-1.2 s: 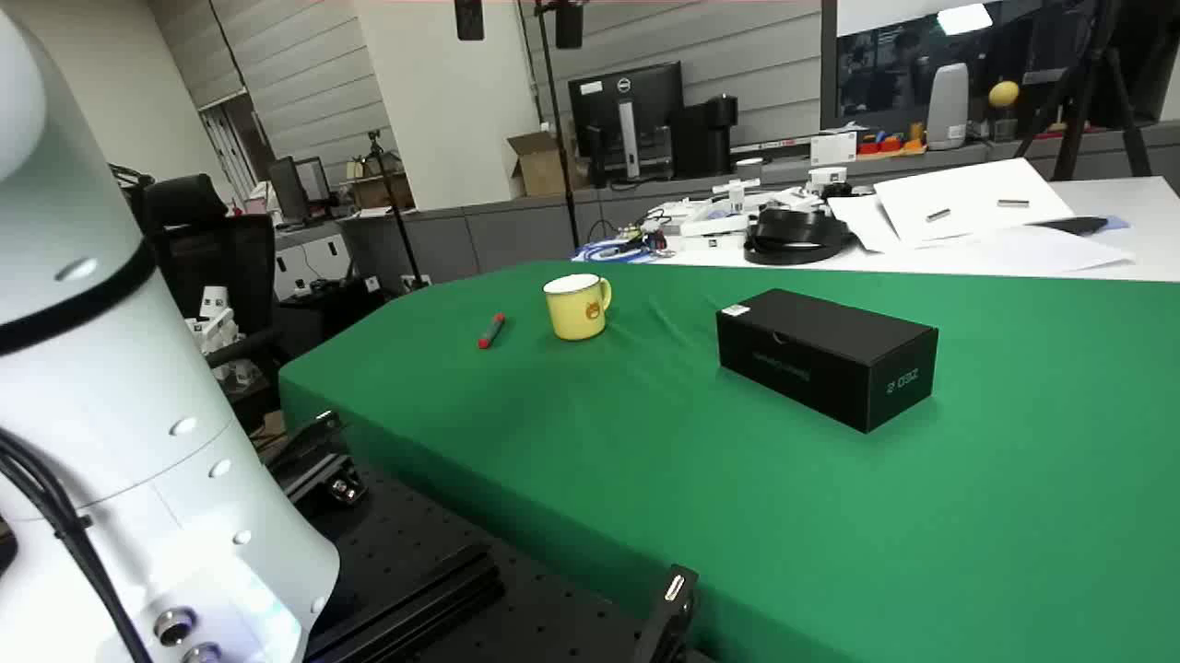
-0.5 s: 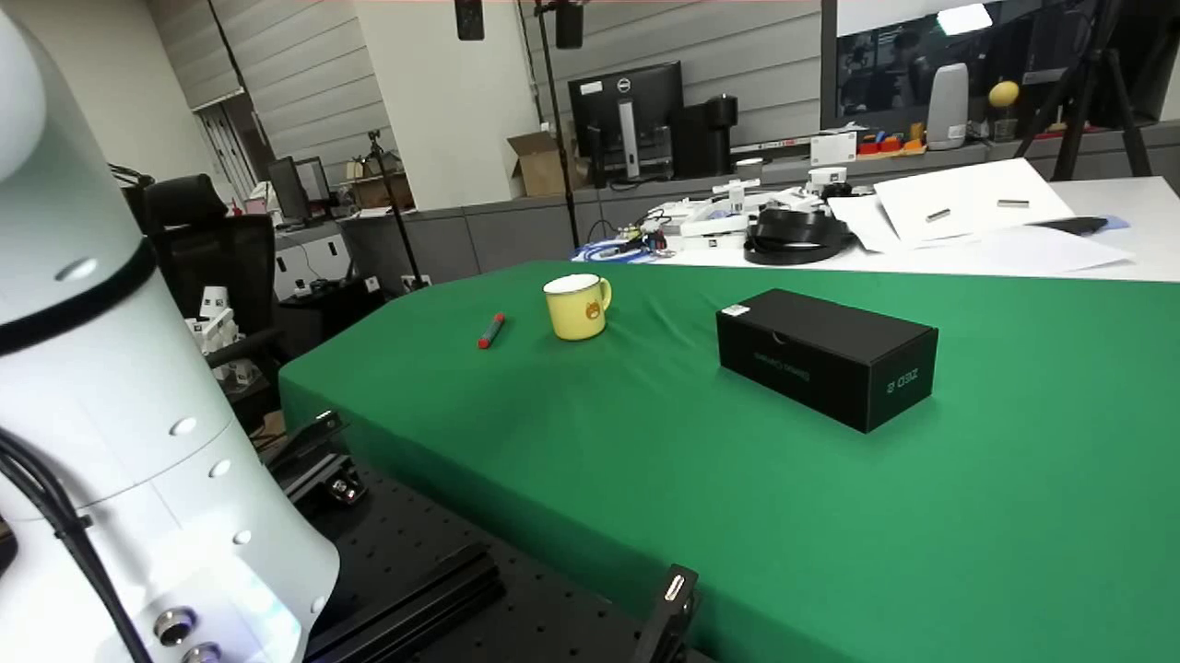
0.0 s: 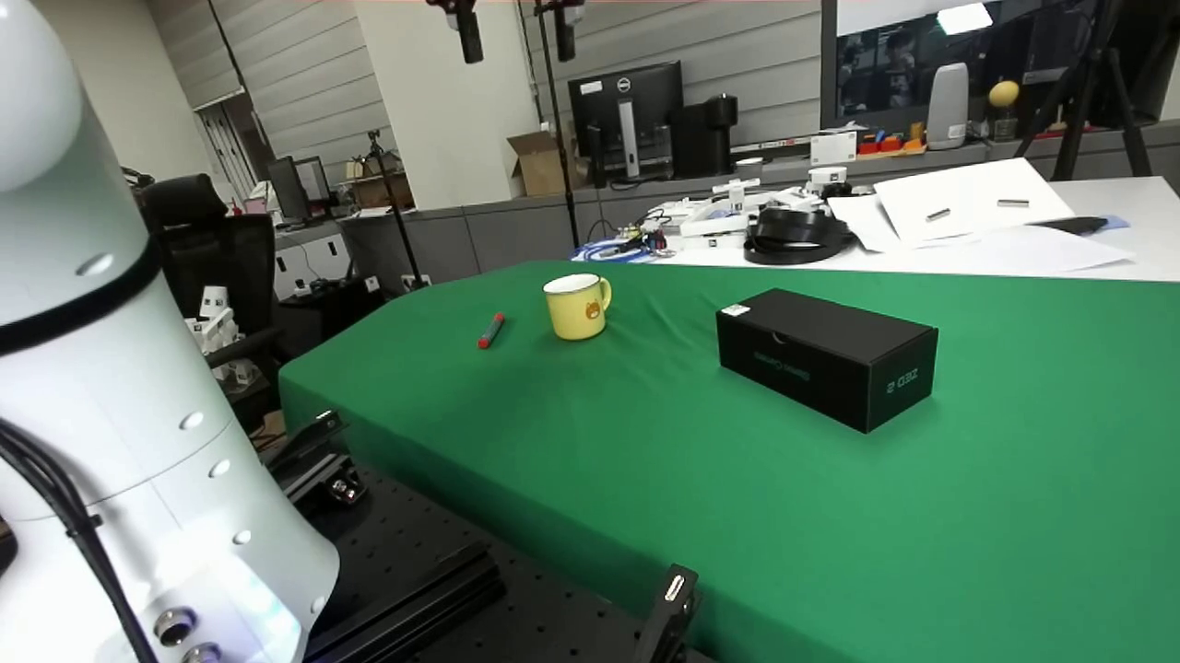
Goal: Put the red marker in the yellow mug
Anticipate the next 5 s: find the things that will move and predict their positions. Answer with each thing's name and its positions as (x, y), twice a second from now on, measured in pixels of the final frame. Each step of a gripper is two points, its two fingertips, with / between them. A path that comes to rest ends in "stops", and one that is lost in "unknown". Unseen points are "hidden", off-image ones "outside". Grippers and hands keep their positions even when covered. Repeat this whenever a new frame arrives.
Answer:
gripper: (568, 57)/(482, 60) (490, 132)/(422, 142) (455, 194)/(398, 208) (459, 192)/(403, 206) (498, 179)/(442, 194) (518, 218)/(466, 229) (506, 254)/(459, 262) (505, 273)/(459, 281) (506, 283)/(460, 291) (510, 293)/(464, 300) (514, 311)/(469, 317)

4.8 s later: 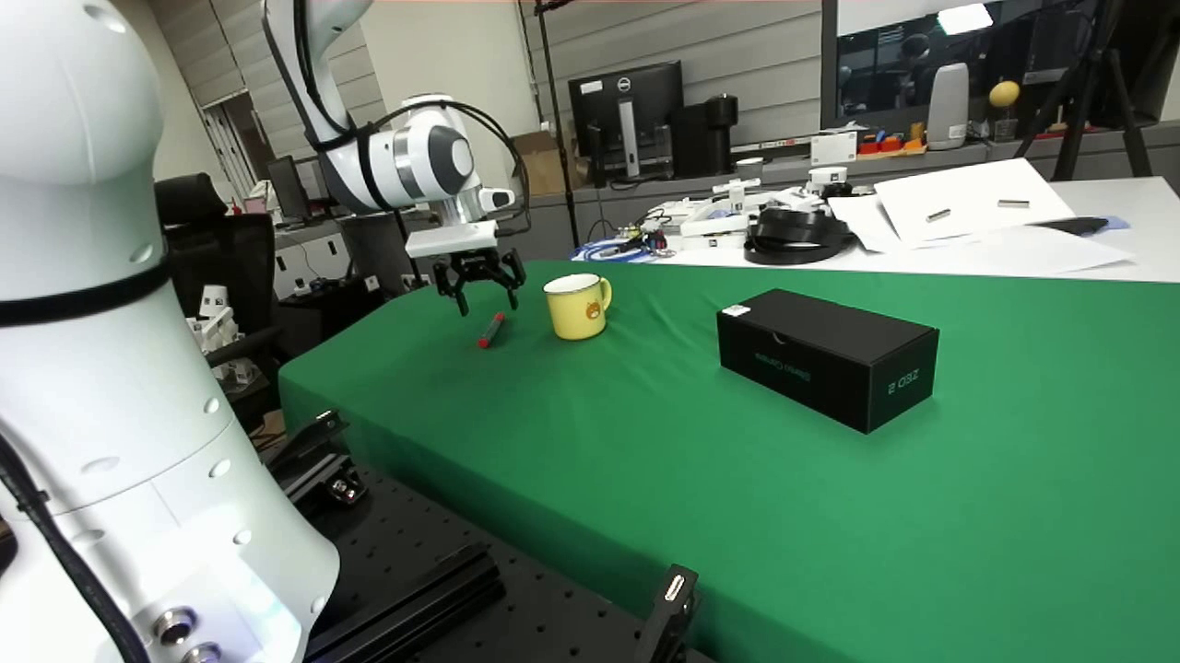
red marker: (490, 331) (490, 331) (490, 331) (491, 330) (498, 311) (505, 292) (502, 274) (497, 257) (510, 253) (528, 261) (543, 267)
gripper: (513, 306)/(468, 312) (511, 320)/(473, 324) (497, 325)/(483, 327) (497, 324)/(488, 325) (508, 308)/(499, 309) (513, 283)/(504, 284) (512, 274)/(502, 274) (505, 256)/(497, 254) (521, 251)/(512, 248) (536, 263)/(529, 259) (549, 269)/(541, 265)

